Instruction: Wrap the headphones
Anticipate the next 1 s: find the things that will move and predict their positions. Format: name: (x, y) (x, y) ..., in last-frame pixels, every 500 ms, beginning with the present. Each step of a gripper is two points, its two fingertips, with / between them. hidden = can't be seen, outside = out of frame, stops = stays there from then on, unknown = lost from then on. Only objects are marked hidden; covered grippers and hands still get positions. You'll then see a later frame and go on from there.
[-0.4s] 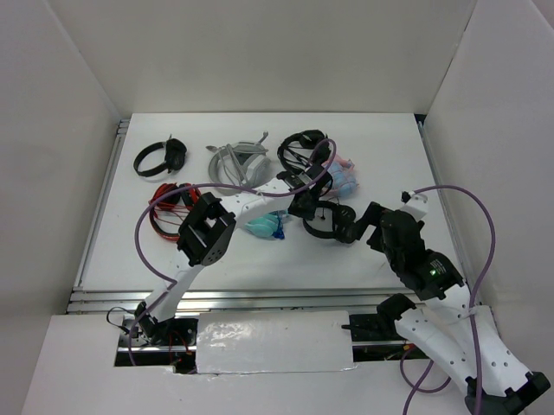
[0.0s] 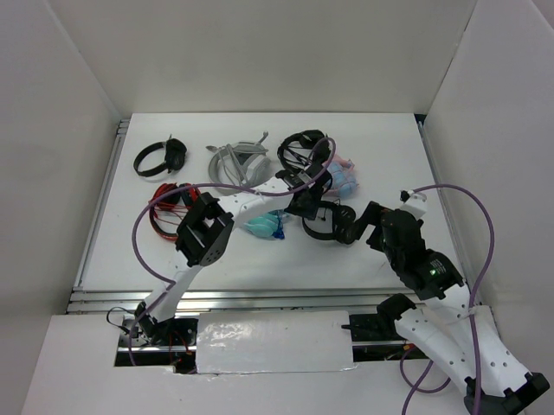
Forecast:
robot's left gripper: (295, 214)/(309, 218) (280, 173)/(309, 180) (166, 209)/(197, 197)
robot's right gripper: (356, 222)/(385, 233) (358, 216)/(387, 227) (358, 211)/(386, 224)

